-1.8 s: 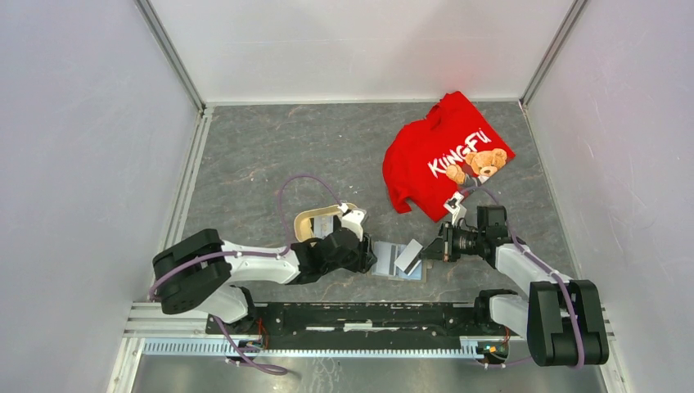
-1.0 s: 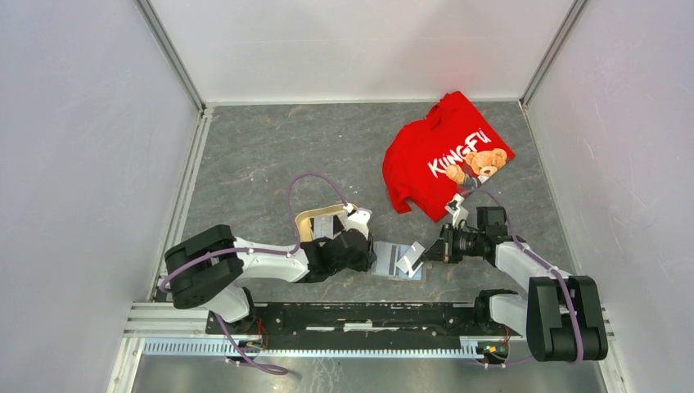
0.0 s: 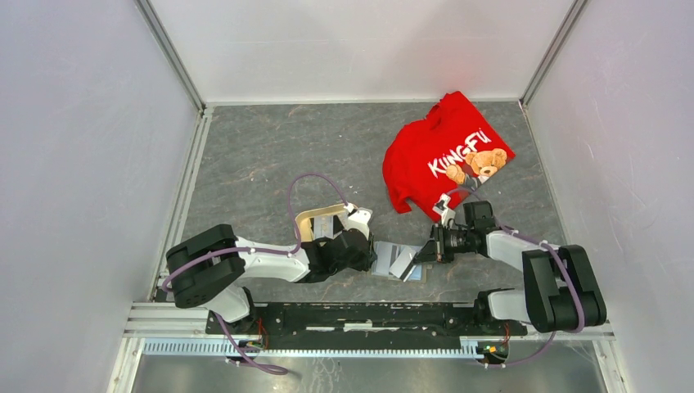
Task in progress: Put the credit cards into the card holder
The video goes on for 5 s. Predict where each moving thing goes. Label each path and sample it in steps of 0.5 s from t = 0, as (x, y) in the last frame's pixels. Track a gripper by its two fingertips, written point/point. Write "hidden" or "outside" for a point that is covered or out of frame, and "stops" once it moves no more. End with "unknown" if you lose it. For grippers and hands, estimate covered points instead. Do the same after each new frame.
robot's left gripper: (370, 253)/(375, 255) (369, 254)/(375, 256) (368, 254)/(373, 256) (368, 255)/(373, 258) (371, 255)/(376, 257) (373, 255)/(378, 258) (372, 254)/(379, 258) (381, 252)/(391, 259) (403, 265)/(409, 270) stops
robot's right gripper: (413, 261)/(413, 261) (408, 259)/(408, 259) (407, 260)/(407, 260) (406, 260)/(406, 260) (406, 259)/(406, 259) (402, 256)/(402, 256) (400, 254)/(400, 254) (397, 253)/(400, 254) (396, 253)/(400, 254) (396, 252)/(400, 253) (397, 247)/(404, 248)

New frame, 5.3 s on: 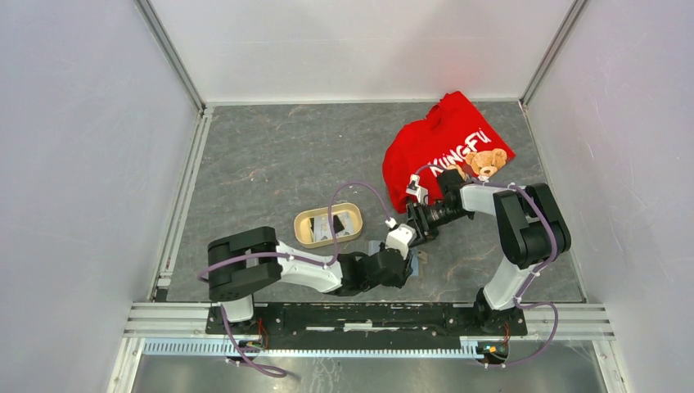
grey credit card with black stripe: hidden (389, 256) (389, 256) (389, 256) (389, 257) (388, 261) (388, 262) (389, 262) (390, 262) (389, 265) (387, 274)
robot's left gripper: (405, 265)/(412, 269) (376, 240)/(384, 244) (365, 244)/(374, 248) (363, 250)/(371, 253) (361, 256)/(368, 259) stops
robot's right gripper: (399, 246)/(405, 246) (400, 246)/(404, 246) (401, 245)/(405, 244) (399, 227)/(400, 226) (392, 232)/(392, 232) (388, 240)/(388, 240) (389, 231)/(389, 231) (388, 236)/(388, 236) (389, 238)/(389, 238) (391, 243)/(391, 243) (385, 254)/(385, 254)

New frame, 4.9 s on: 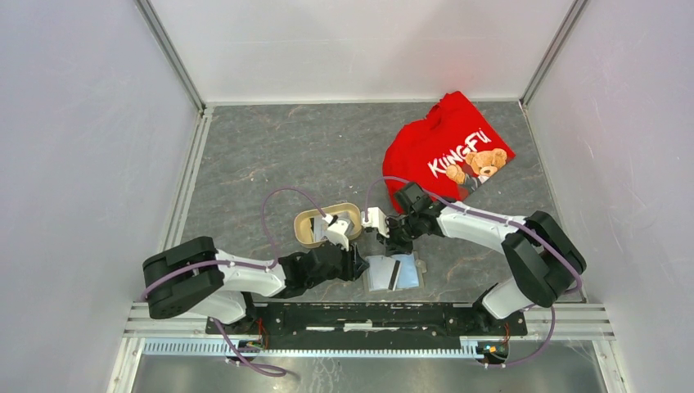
robot's right gripper: (385, 254)/(385, 254) (393, 249)/(393, 247) (406, 270)/(406, 270) (403, 268)/(403, 268) (400, 264)/(400, 264) (396, 259)/(396, 259) (388, 254)/(388, 254) (394, 259)/(394, 259) (395, 266)/(395, 266) (391, 263)/(391, 263) (410, 239)/(412, 224)

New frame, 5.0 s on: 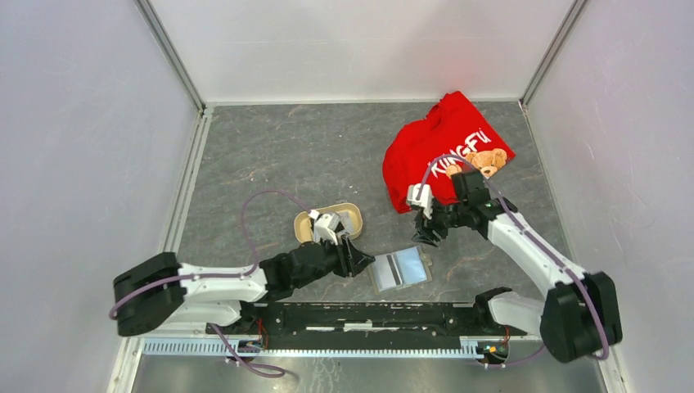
grey credit card with black stripe: (387, 271) (387, 271) (387, 271) (391, 266) (398, 255) stops
light blue folding card holder: (398, 269) (398, 269) (399, 268) (403, 263) (409, 255) stops
robot's left gripper: (364, 254)/(374, 257) (344, 250)/(361, 252) (359, 265)/(377, 266) (376, 265)/(384, 264) (375, 244)/(381, 244) (359, 216)/(382, 224) (355, 244)/(376, 251) (368, 263)/(388, 263) (378, 267)/(398, 263) stops
robot's right gripper: (411, 240)/(414, 220) (423, 260)/(425, 236) (424, 261)/(425, 246) (424, 246)/(424, 245) (429, 239)/(435, 226) (412, 232)/(415, 210) (424, 240)/(430, 219) (422, 245)/(422, 242) (424, 250)/(424, 250) stops

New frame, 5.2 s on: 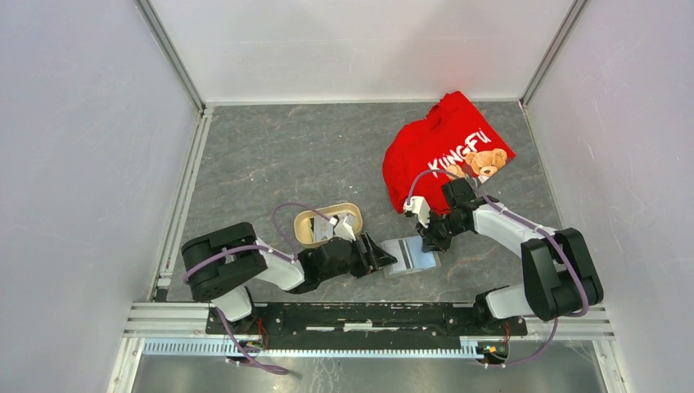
grey credit card with black stripe: (398, 255) (398, 255) (400, 254) (404, 253) (409, 250) (414, 247) (415, 246) (416, 245) (409, 246) (396, 250) hidden
light blue folding card holder: (409, 255) (409, 255) (411, 254) (414, 252) (420, 250) (426, 247) (428, 246) (429, 245) (422, 249) (407, 254) (407, 260)
robot's left gripper: (383, 264)/(396, 259) (382, 259)/(396, 254) (384, 259)/(400, 255) (388, 259)/(399, 256) (399, 252)/(409, 249) (401, 249)/(407, 247) (403, 250)/(410, 248) (406, 248)/(411, 247) (410, 245)/(410, 245) (381, 244)/(381, 244) (396, 247)/(401, 249)
robot's right gripper: (424, 249)/(424, 249) (424, 249)/(424, 249) (424, 248)/(424, 248) (425, 247)/(425, 247) (428, 243)/(428, 241) (429, 241)/(429, 240) (427, 245)/(427, 245) (427, 245)/(427, 245) (426, 248)/(429, 240) (427, 241)/(430, 230) (430, 241)/(433, 230)

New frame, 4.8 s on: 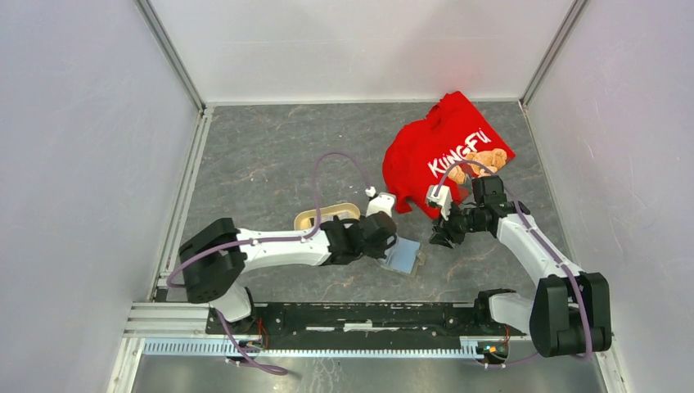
light blue folding card holder: (399, 255) (411, 262) (413, 261) (414, 261) (414, 261) (414, 261) (414, 261) (414, 261) (416, 261) (419, 261) (422, 257)
robot's left gripper: (384, 244)/(384, 244) (399, 250)/(409, 256) (394, 256)/(404, 261) (400, 255)/(409, 260) (400, 255)/(410, 260) (401, 255)/(411, 260) (403, 255)/(412, 260) (404, 255)/(413, 260) (415, 258)/(424, 264) (418, 265)/(429, 273) (416, 262)/(421, 263)
robot's right gripper: (429, 240)/(433, 229) (429, 245)/(432, 235) (437, 254)/(433, 231) (439, 277)/(427, 253) (439, 269)/(431, 255) (439, 264)/(435, 258) (437, 270)/(429, 257) (436, 265)/(433, 260) (436, 259)/(436, 259) (434, 255)/(434, 255) (433, 252)/(433, 252)

